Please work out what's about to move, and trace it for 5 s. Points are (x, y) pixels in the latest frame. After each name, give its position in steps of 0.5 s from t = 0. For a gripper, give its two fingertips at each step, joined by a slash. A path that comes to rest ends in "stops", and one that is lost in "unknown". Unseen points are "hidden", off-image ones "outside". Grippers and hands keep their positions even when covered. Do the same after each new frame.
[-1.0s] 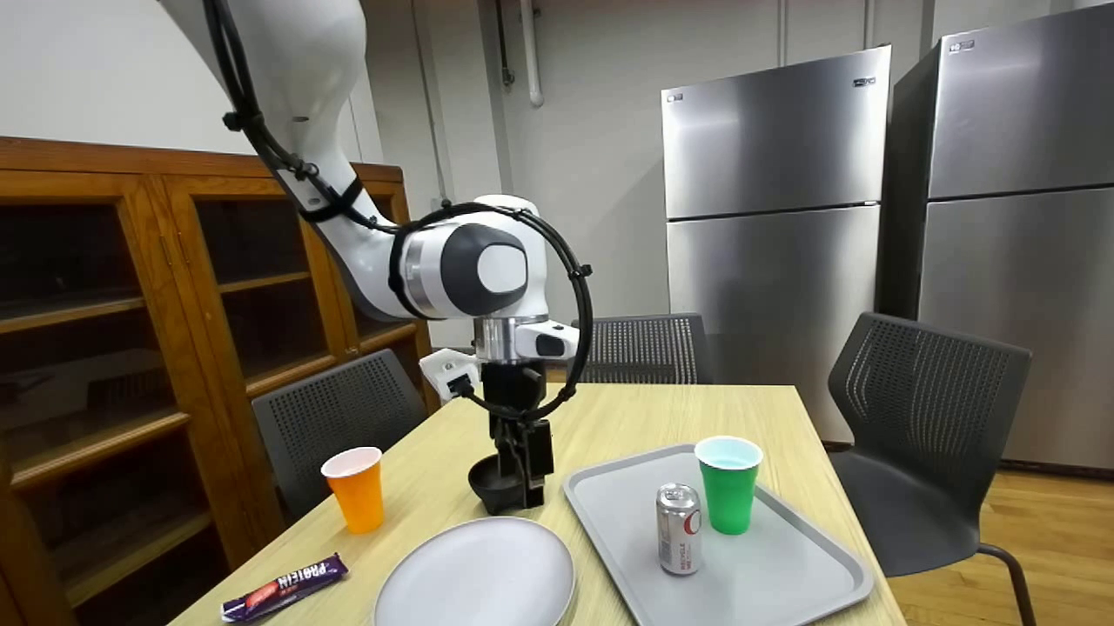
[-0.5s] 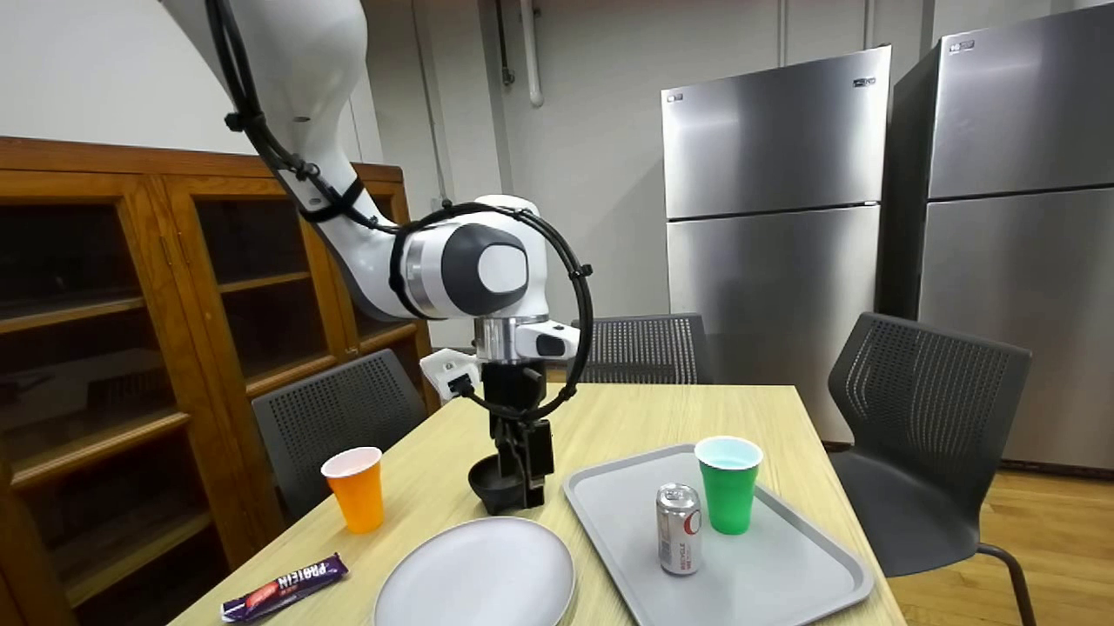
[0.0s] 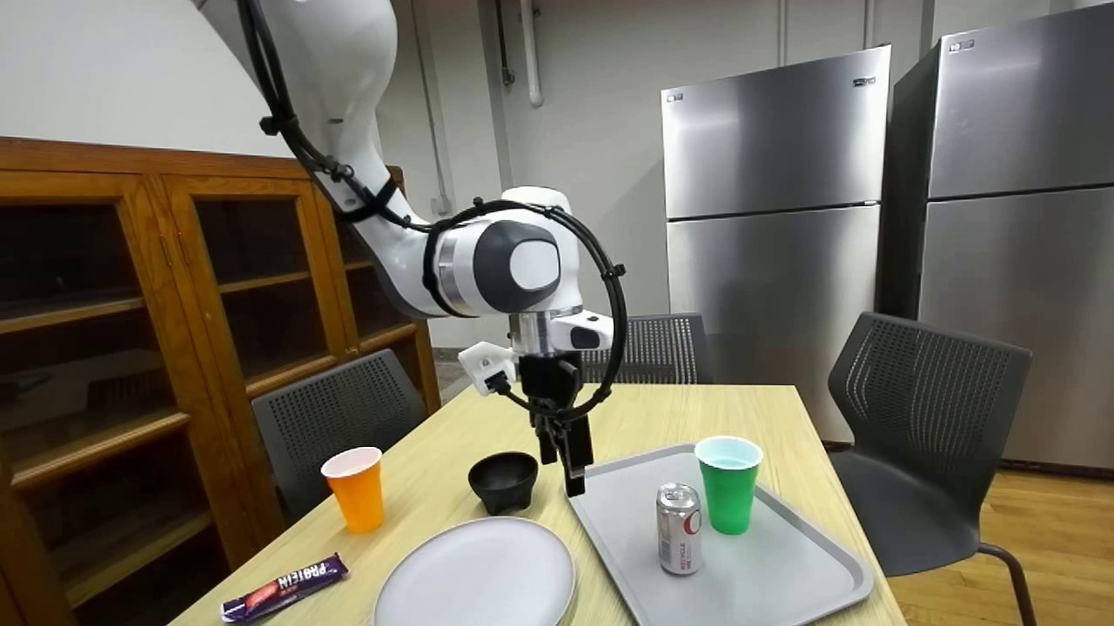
silver soda can: (679, 530) (679, 530) (679, 530) (679, 530) (679, 530) (679, 530) (676, 521) (674, 512) (660, 503) (617, 491) (560, 485)
gripper: (578, 493)/(549, 465) (631, 492)/(603, 463) (658, 499)/(632, 469) (678, 505)/(653, 475) (685, 517)/(660, 486) (690, 522)/(665, 491) (687, 524)/(671, 502) (689, 518)/(672, 497) (673, 497)/(656, 477) (629, 487)/(612, 468) (571, 482)/(554, 464)

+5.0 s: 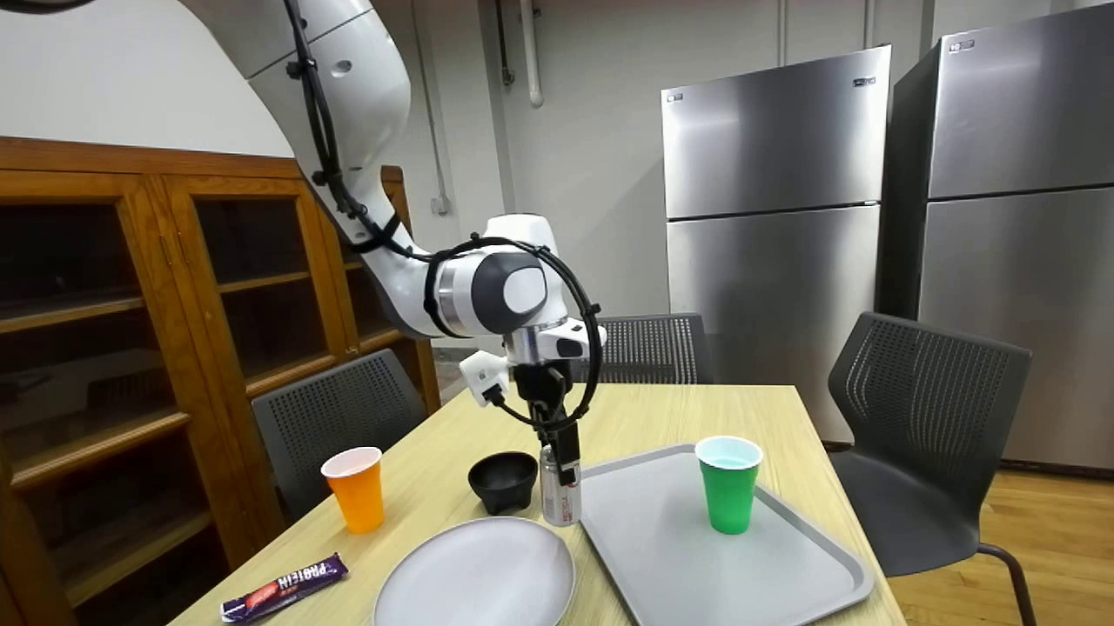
silver soda can: (560, 485) (521, 488) (494, 506) (483, 524) (476, 537) (472, 544) (473, 553) stops
gripper: (571, 482)/(554, 464) (531, 483)/(513, 466) (505, 499)/(484, 483) (497, 517)/(473, 501) (489, 528)/(463, 513) (484, 536)/(458, 521) (485, 543)/(458, 529) (490, 531)/(450, 511) (490, 501)/(449, 484) (486, 485)/(440, 472) (491, 460)/(443, 449)

